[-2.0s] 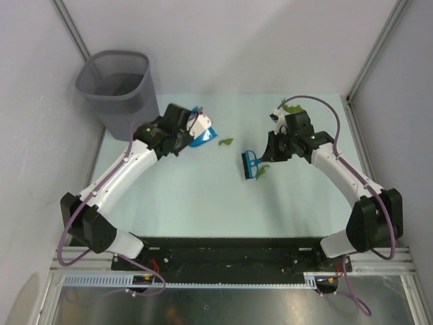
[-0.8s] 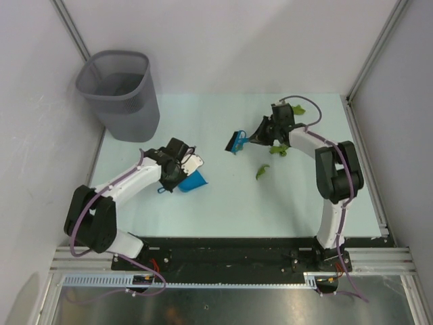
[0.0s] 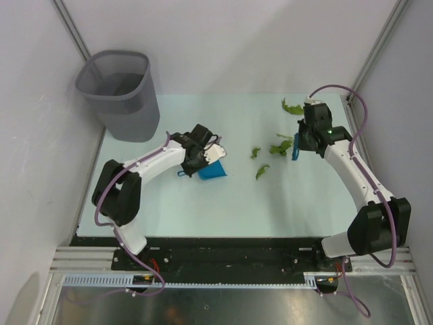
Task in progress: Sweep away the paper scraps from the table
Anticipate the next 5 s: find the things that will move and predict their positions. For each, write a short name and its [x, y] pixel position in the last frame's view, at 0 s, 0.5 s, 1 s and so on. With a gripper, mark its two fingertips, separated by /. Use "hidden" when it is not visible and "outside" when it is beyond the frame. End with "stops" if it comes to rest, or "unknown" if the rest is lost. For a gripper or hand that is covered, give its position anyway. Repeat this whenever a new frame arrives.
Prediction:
blue dustpan: [208, 167] [219, 167] [221, 169] [217, 174] [221, 175] [224, 176] [233, 170] [234, 172] [224, 138] [163, 78] [109, 49]
blue hand brush: [296, 146] [274, 141] [248, 149] [235, 161] [261, 168] [256, 173] [247, 166] [259, 146] [294, 127] [292, 134] [285, 138]
small green paper scrap: [255, 153] [255, 153] [248, 157] [220, 174] [228, 176] [231, 178] [230, 174] [228, 174] [217, 142] [161, 85] hidden
small curved green paper scrap: [262, 171] [262, 171] [262, 171] [262, 171] [262, 171] [245, 176] [236, 177] [238, 174] [227, 137] [168, 82] hidden
robot's left gripper: [191, 173]/[191, 173] [202, 171]/[202, 171] [204, 173]/[204, 174] [200, 180]/[201, 180] [204, 179]/[204, 180] [207, 182]/[207, 182] [214, 179]/[214, 179] [215, 182]/[215, 182] [208, 153]/[208, 153] [158, 94]/[158, 94] [108, 76]/[108, 76]
robot's right gripper: [303, 145]/[303, 145] [278, 137]/[279, 137] [249, 145]/[249, 145] [236, 152]/[236, 152] [288, 149]/[288, 149] [256, 167]/[257, 167] [248, 160]/[248, 160] [272, 138]/[272, 138] [307, 128]/[307, 128] [303, 136]/[303, 136] [297, 138]/[298, 138]

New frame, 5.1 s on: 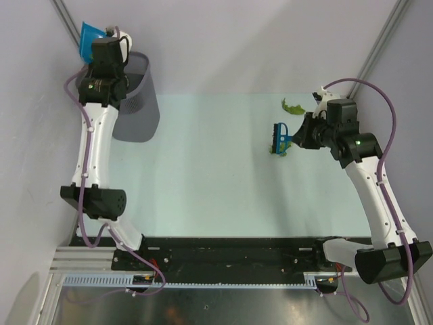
blue dustpan: [95, 45] [87, 59] [100, 70] [96, 55] [93, 35] [129, 53] [160, 110] [168, 147] [178, 171] [186, 183] [193, 182]
blue hand brush: [282, 138] [280, 140] [279, 142] [277, 145] [292, 126] [305, 105] [292, 107] hidden [233, 152] [253, 165] [216, 180]
wide green paper scrap: [293, 108] [293, 108] [293, 108] [293, 108] [293, 108] hidden [287, 112] hidden [223, 179] [223, 179] [198, 182]
robot's left gripper: [96, 76]/[97, 76] [83, 81]/[84, 81] [99, 89]/[99, 90] [88, 75]/[89, 76] [84, 58]/[84, 58] [116, 81]/[117, 81] [153, 143]/[154, 143] [153, 164]/[153, 164] [157, 183]/[158, 184] [168, 191]/[168, 191] [176, 188]/[176, 188]
robot's right gripper: [294, 139]/[295, 139] [291, 140]/[292, 140] [290, 142]/[291, 142] [288, 144]/[289, 144] [298, 126]/[299, 126] [302, 106]/[302, 106] [287, 108]/[287, 107] [235, 144]/[235, 144] [233, 161]/[233, 161] [261, 162]/[261, 162] [221, 174]/[221, 173]

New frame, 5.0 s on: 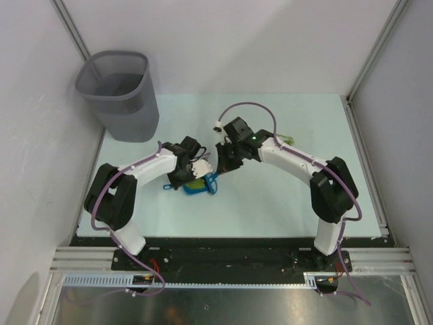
blue dustpan: [194, 182] [204, 177] [206, 150] [182, 102] [131, 53] [94, 47] [77, 49] [87, 56] [82, 42] [92, 29] [105, 53]
blue hand brush: [212, 181] [225, 163] [249, 138] [273, 141] [266, 153] [256, 157] [250, 159] [250, 160] [250, 160] [272, 147] [287, 143]
wide green paper scrap: [195, 182] [208, 169] [213, 140] [186, 92] [138, 54] [99, 52] [83, 53] hidden hidden hidden hidden
robot's left gripper: [176, 187]/[176, 188] [186, 184]/[186, 185] [193, 165]/[193, 166] [172, 119]/[173, 119] [134, 80]/[134, 80] [78, 67]/[79, 68] [69, 70]/[69, 71] [78, 73]/[78, 73] [71, 67]/[71, 68] [77, 54]/[77, 55] [101, 81]/[102, 81]
robot's right gripper: [218, 173]/[219, 173] [230, 159]/[230, 159] [259, 137]/[259, 137] [283, 141]/[284, 141] [275, 150]/[276, 150] [266, 154]/[266, 154] [260, 157]/[260, 156] [258, 157]/[259, 157] [258, 158]/[259, 157] [276, 148]/[276, 148] [293, 142]/[293, 142]

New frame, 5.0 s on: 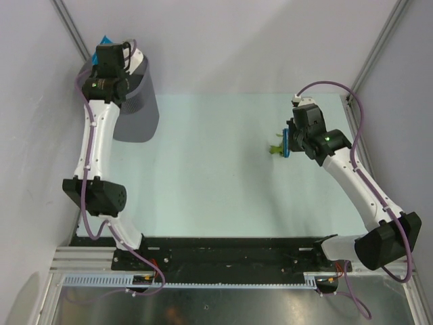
blue dustpan: [106, 54] [131, 77] [143, 82] [165, 120] [196, 163] [203, 193] [208, 195] [212, 193] [213, 192] [214, 191] [217, 184]
blue hand brush: [287, 143] [287, 150] [283, 152] [258, 165] [267, 149] [253, 153] [247, 167] [230, 185] [250, 163] [240, 186] [239, 171]
crumpled green paper scrap: [278, 150] [278, 150] [275, 151] [246, 168] [235, 183] [235, 183] [235, 184] [224, 199] [226, 190] [222, 186] [222, 176]
long green paper scrap: [285, 144] [285, 144] [280, 147] [250, 165] [242, 171] [241, 171] [238, 176] [206, 220] stops
robot's left gripper: [102, 82]/[102, 82] [116, 96]/[116, 96] [131, 108]/[132, 108] [152, 140]/[153, 141] [178, 175]/[179, 176] [185, 198]/[185, 198] [191, 200]/[191, 200] [195, 200]/[195, 200] [194, 196]/[194, 196] [195, 195]/[195, 196] [199, 192]/[199, 193]
robot's right gripper: [293, 142]/[293, 142] [295, 149]/[295, 149] [285, 149]/[285, 149] [255, 168]/[256, 167] [275, 148]/[276, 148] [252, 150]/[252, 150] [251, 164]/[251, 164] [236, 175]/[236, 175] [261, 163]/[261, 163] [252, 186]/[252, 186] [245, 171]/[245, 171]

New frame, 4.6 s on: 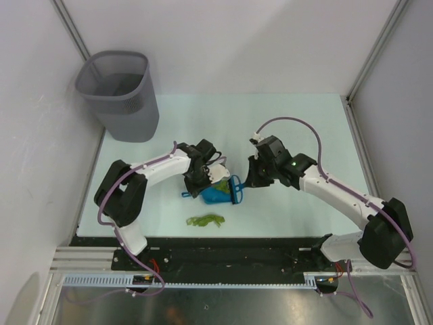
blue dustpan: [214, 191] [218, 183] [200, 121] [150, 71] [100, 58] [78, 57] [80, 51] [83, 36] [108, 49] [142, 72] [196, 127]
blue hand brush: [238, 189] [239, 167] [278, 145] [279, 155] [277, 164] [274, 167] [273, 167] [234, 188] [222, 192] [225, 185] [240, 167]
crumpled green paper scrap: [221, 185] [222, 175] [199, 114] hidden hidden [84, 67] hidden hidden hidden hidden hidden
long green paper scrap: [206, 220] [206, 220] [206, 220] [206, 220] [206, 220] [206, 220] [206, 220] [206, 220] [216, 208] [231, 192] [237, 186]
robot's left gripper: [195, 195]/[195, 196] [200, 188]/[200, 189] [194, 137]/[194, 137] [134, 93]/[135, 93] [86, 84]/[86, 84] [71, 80]/[72, 80] [72, 70]/[72, 70] [76, 59]/[77, 60] [69, 65]/[70, 65] [129, 101]/[129, 101] [178, 142]/[179, 142]
robot's right gripper: [246, 185]/[247, 185] [250, 165]/[250, 165] [291, 149]/[291, 149] [291, 157]/[291, 157] [287, 166]/[288, 166] [285, 167]/[285, 167] [284, 167]/[284, 167] [258, 177]/[258, 177] [206, 213]/[206, 213] [237, 179]/[237, 179] [251, 157]/[252, 157]

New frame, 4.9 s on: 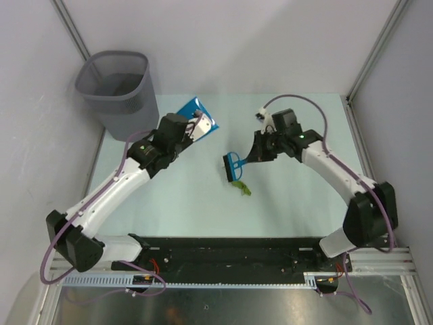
blue dustpan: [195, 121] [206, 180] [204, 190] [207, 188] [204, 177] [194, 141] [151, 70] [107, 54] [72, 43] [76, 39] [105, 32]
blue hand brush: [235, 166] [274, 172] [255, 183] [234, 180] [242, 169] [248, 166] [251, 168] [252, 171] [252, 174] [252, 174] [254, 170]
long green paper scrap: [237, 186] [237, 186] [232, 187] [218, 187] [206, 178] [192, 145] [153, 78] [110, 61] [72, 39] hidden hidden
robot's left gripper: [175, 137]/[176, 137] [185, 184]/[185, 185] [182, 194]/[182, 195] [187, 195]/[187, 196] [186, 193]/[187, 193] [176, 157]/[177, 157] [140, 95]/[141, 95] [90, 79]/[90, 80] [65, 67]/[66, 68] [57, 58]/[57, 59] [87, 54]/[87, 55]
robot's right gripper: [248, 161]/[248, 161] [281, 168]/[281, 168] [261, 182]/[261, 182] [229, 180]/[230, 179] [248, 162]/[248, 162] [256, 163]/[257, 163] [259, 165]/[259, 165] [259, 167]/[260, 167] [260, 170]/[260, 170] [259, 171]/[260, 171] [262, 168]/[262, 168]

